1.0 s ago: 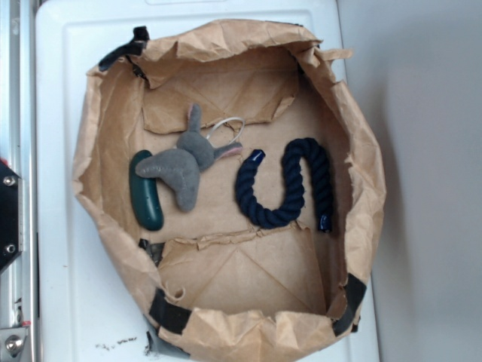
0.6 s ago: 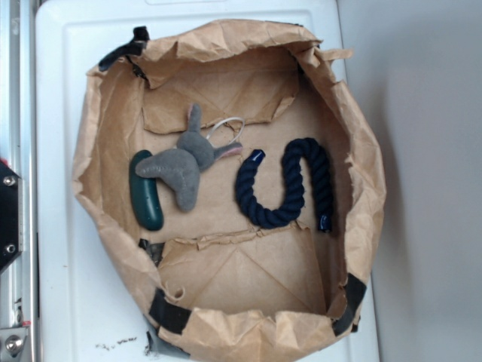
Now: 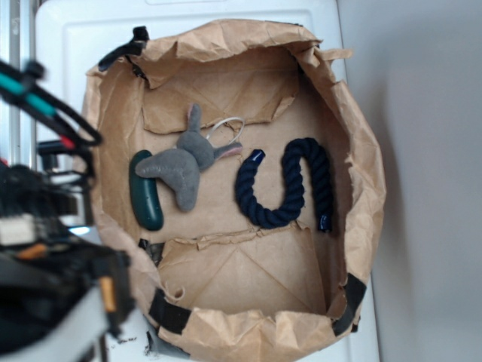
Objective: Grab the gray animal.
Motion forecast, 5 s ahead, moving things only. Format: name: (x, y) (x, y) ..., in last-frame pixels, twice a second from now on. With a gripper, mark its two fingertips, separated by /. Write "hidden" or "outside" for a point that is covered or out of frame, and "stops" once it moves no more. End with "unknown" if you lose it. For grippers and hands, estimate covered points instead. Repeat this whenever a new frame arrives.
green toy cucumber: (145, 191) (145, 191) (145, 191) (145, 191) (145, 191) (145, 191) (145, 191) (145, 191) (145, 192) (149, 199) (151, 203)
black robot gripper: (49, 219)/(53, 283) (113, 181)/(119, 247) (177, 143)/(185, 211) (203, 138)/(210, 203) (230, 132)/(236, 195) (214, 134)/(222, 190) (198, 135)/(208, 186) (186, 138)/(204, 185) (175, 142)/(207, 185) (181, 138)/(219, 180) (192, 124)/(233, 170)

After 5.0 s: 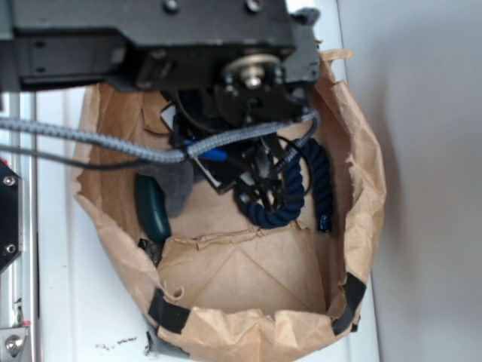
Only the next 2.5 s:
gray plush rabbit: (178, 169) (178, 169) (174, 170) (170, 172) (166, 175) (164, 178)
green toy cucumber: (151, 203) (151, 203) (147, 203) (143, 204) (145, 209) (147, 213)
black robot gripper: (192, 124)/(233, 170) (175, 137)/(215, 180) (171, 144)/(204, 185) (170, 150)/(196, 188) (172, 156)/(194, 187) (175, 161)/(193, 186)

